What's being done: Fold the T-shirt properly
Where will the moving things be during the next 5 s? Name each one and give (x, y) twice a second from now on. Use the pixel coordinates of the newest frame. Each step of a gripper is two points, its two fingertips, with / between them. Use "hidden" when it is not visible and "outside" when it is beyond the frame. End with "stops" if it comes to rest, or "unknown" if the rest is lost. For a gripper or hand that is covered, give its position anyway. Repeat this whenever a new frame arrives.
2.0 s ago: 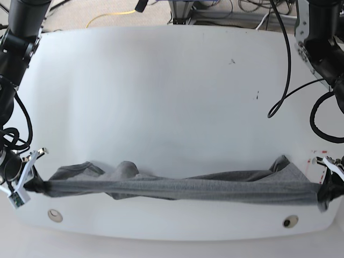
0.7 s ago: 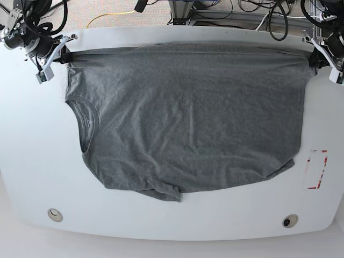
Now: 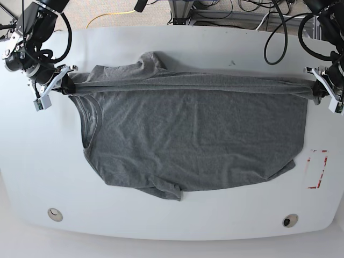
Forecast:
grey T-shirt: (189, 127) (196, 128) (197, 127) (197, 127) (197, 127) (197, 127) (197, 125) (196, 125) (194, 129) (193, 134) (192, 135)
robot's left gripper: (319, 99)/(317, 98) (315, 112)/(314, 112) (306, 116)/(305, 116) (306, 117)/(305, 117) (308, 114)/(307, 113) (308, 114)/(307, 113) (307, 110)/(306, 109) (308, 114)/(306, 113) (310, 124)/(308, 124) (302, 124)/(301, 124) (295, 124)/(292, 124)
robot's right gripper: (70, 93)/(69, 93) (69, 111)/(69, 111) (75, 111)/(68, 111) (109, 75)/(90, 78) (141, 80)/(123, 86) (152, 71)/(136, 77) (143, 73)/(143, 73) (116, 89)/(116, 89) (109, 116)/(109, 116) (100, 129)/(100, 129) (97, 133)/(91, 133)

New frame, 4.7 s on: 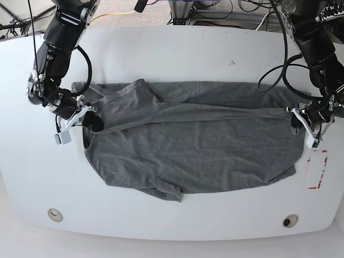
grey T-shirt: (192, 135) (192, 135) (192, 135) (192, 135) (192, 135) (192, 135) (192, 135) (191, 134) (190, 104) (188, 96) (187, 94)
robot's left gripper: (295, 128)/(294, 128) (305, 125)/(292, 122) (313, 140)/(298, 137) (311, 133)/(295, 127) (311, 123)/(295, 118) (318, 111)/(303, 108) (310, 105)/(295, 102) (302, 98)/(301, 98) (304, 67)/(304, 66) (304, 60)/(303, 59) (321, 62)/(307, 56)
robot's right gripper: (99, 131)/(99, 131) (95, 135)/(79, 134) (90, 105)/(71, 110) (90, 96)/(70, 101) (86, 100)/(75, 101) (84, 101)/(77, 101) (85, 101)/(77, 102) (82, 93)/(80, 93) (70, 63)/(68, 63) (70, 58)/(67, 59) (63, 62)/(48, 63)

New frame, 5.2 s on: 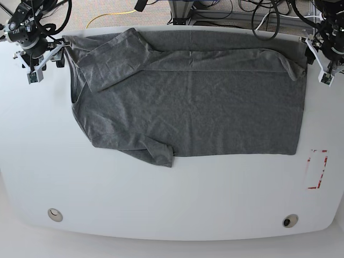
robot's left gripper: (327, 75)/(311, 68) (333, 113)/(317, 107) (324, 138)/(309, 132) (322, 137)/(306, 132) (310, 146)/(295, 142) (306, 143)/(288, 143) (310, 146)/(293, 147) (299, 153)/(282, 155) (285, 153)/(284, 153) (290, 155)/(289, 155) (296, 151)/(295, 150)
robot's right gripper: (61, 69)/(45, 71) (75, 115)/(59, 120) (90, 143)/(75, 145) (100, 144)/(87, 145) (98, 144)/(97, 144) (99, 144)/(97, 144) (99, 143)/(98, 143) (99, 143)/(98, 143) (99, 143)/(98, 143) (89, 144)/(88, 144) (71, 140)/(70, 140)

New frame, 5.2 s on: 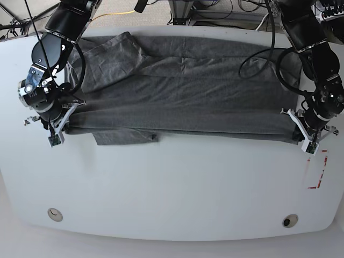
grey T-shirt: (183, 88) (178, 76) (176, 70) (176, 69) (176, 69) (176, 69) (176, 68) (176, 66) stops
robot's left gripper: (296, 143)/(295, 143) (294, 113)/(294, 113) (298, 90)/(297, 90) (309, 98)/(294, 90) (311, 110)/(296, 101) (311, 107)/(295, 98) (311, 107)/(296, 98) (309, 99)/(294, 91) (308, 98)/(294, 90) (309, 106)/(294, 98) (318, 104)/(302, 99)
robot's right gripper: (66, 130)/(65, 131) (65, 91)/(63, 92) (64, 76)/(63, 76) (79, 78)/(51, 80) (101, 103)/(77, 108) (111, 105)/(89, 110) (101, 104)/(99, 104) (82, 81)/(81, 81) (84, 61)/(76, 62) (83, 63)/(62, 65) (109, 63)/(97, 66)

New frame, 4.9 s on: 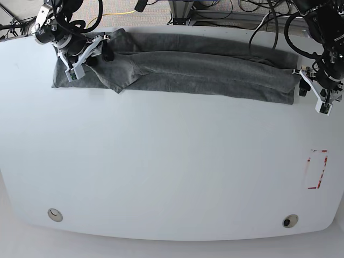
grey T-shirt: (175, 65) (175, 69) (175, 73) (175, 74) (174, 75) (162, 76) (148, 76) (142, 76) (142, 76) (141, 76) (145, 79)
robot's left gripper: (317, 104)/(302, 99) (322, 96)/(303, 95) (307, 80)/(291, 80) (291, 80)/(286, 80) (292, 87)/(290, 86) (230, 89)/(228, 87) (187, 85)/(186, 83) (172, 80)/(170, 77) (168, 92)/(159, 73) (220, 104)/(211, 93) (220, 89)/(212, 81)
robot's right gripper: (110, 64)/(96, 67) (109, 80)/(100, 81) (109, 80)/(100, 82) (109, 80)/(100, 82) (109, 80)/(101, 82) (109, 81)/(100, 82) (109, 81)/(101, 83) (111, 82)/(102, 83) (112, 83)/(103, 84) (110, 83)/(101, 85) (113, 97)/(85, 104)

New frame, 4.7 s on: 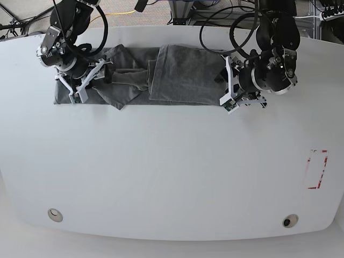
grey T-shirt: (141, 76) (147, 81) (153, 87) (157, 90) (158, 90) (157, 90) (151, 95) (145, 99) (149, 99) (153, 98) (154, 98)
robot's left gripper: (224, 95)/(216, 85) (216, 95)/(208, 88) (234, 115)/(225, 109) (243, 116)/(234, 111) (243, 114)/(234, 109) (233, 109)/(224, 103) (207, 104)/(198, 98) (188, 102)/(180, 95) (188, 102)/(179, 95) (188, 102)/(179, 96) (235, 128)/(225, 122)
robot's right gripper: (107, 85)/(93, 88) (92, 104)/(65, 107) (60, 92)/(43, 86) (80, 78)/(65, 72) (107, 88)/(93, 84) (92, 87)/(91, 87) (95, 114)/(92, 115) (128, 111)/(126, 112) (155, 108)/(150, 112) (179, 93)/(152, 115) (169, 90)/(142, 110)

